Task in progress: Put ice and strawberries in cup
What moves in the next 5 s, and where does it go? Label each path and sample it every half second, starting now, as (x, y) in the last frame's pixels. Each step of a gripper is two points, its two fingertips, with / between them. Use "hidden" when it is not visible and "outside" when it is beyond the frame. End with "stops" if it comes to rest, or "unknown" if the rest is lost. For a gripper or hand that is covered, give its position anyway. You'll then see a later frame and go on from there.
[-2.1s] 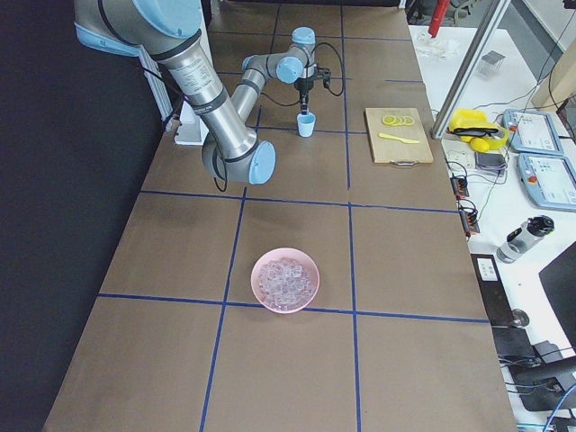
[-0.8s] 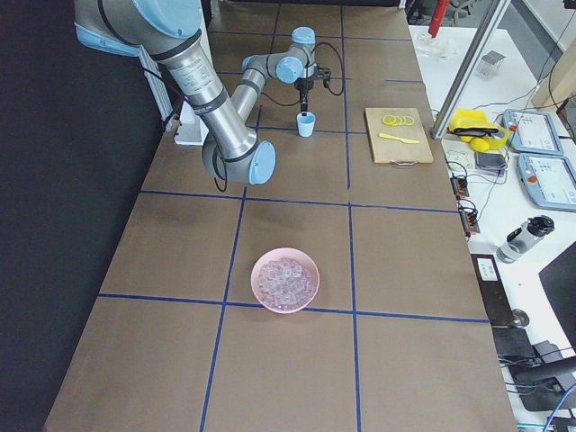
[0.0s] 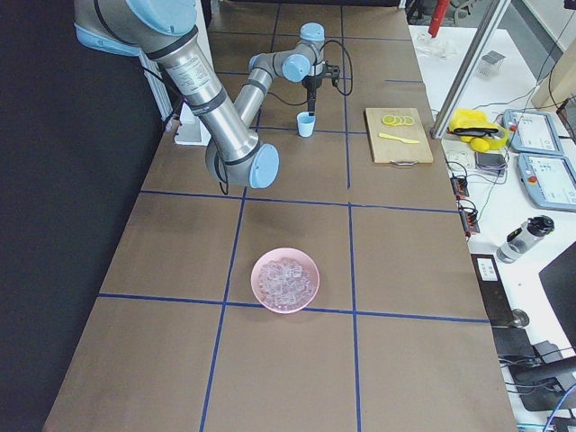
robot's left gripper: outside (325, 0)/(323, 7) (316, 19)/(316, 26) (310, 37)/(311, 45) (306, 44)/(307, 53) (307, 47)/(308, 56) stops
robot's right gripper: (311, 101)/(311, 115) (320, 120)/(322, 138) (325, 158)/(330, 178) (326, 183)/(332, 205) (326, 191)/(333, 214) stops

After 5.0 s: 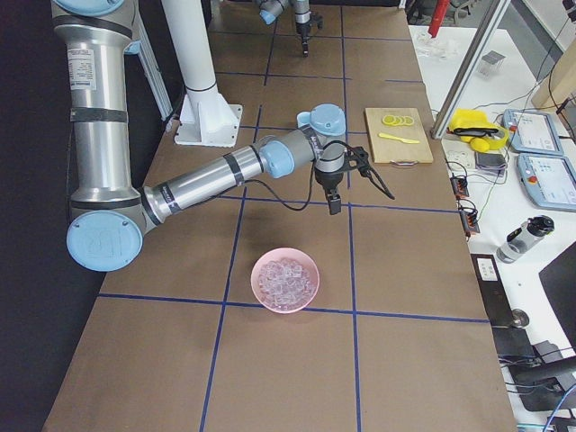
small red strawberry: (306, 54) (304, 52) (306, 56) (307, 60) (307, 74) (306, 93) (305, 111) hidden hidden hidden hidden
robot's left gripper: (305, 49)/(305, 55) (304, 51)/(304, 54) (305, 44)/(305, 47) (309, 50)/(310, 54) (304, 76)/(305, 80) (306, 103)/(307, 107) (302, 110)/(303, 114) (301, 107)/(304, 116) (311, 89)/(314, 100) (322, 55)/(320, 67) (332, 27)/(328, 38)
robot's right gripper: (327, 189)/(333, 213) (327, 188)/(334, 212) (326, 193)/(332, 218) (324, 219)/(331, 246) (320, 249)/(327, 279) (318, 260)/(323, 291) (319, 260)/(323, 291) (319, 259)/(324, 291) (321, 258)/(326, 290) (317, 260)/(320, 292) (315, 256)/(314, 288)

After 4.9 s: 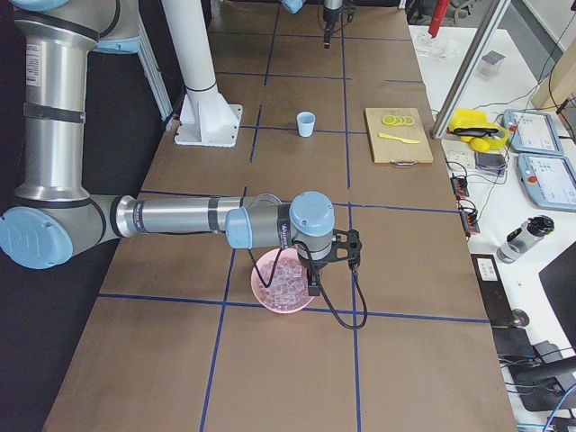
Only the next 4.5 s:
robot's left gripper: (330, 35)/(326, 47) (335, 9)/(331, 19) outside outside outside outside stops

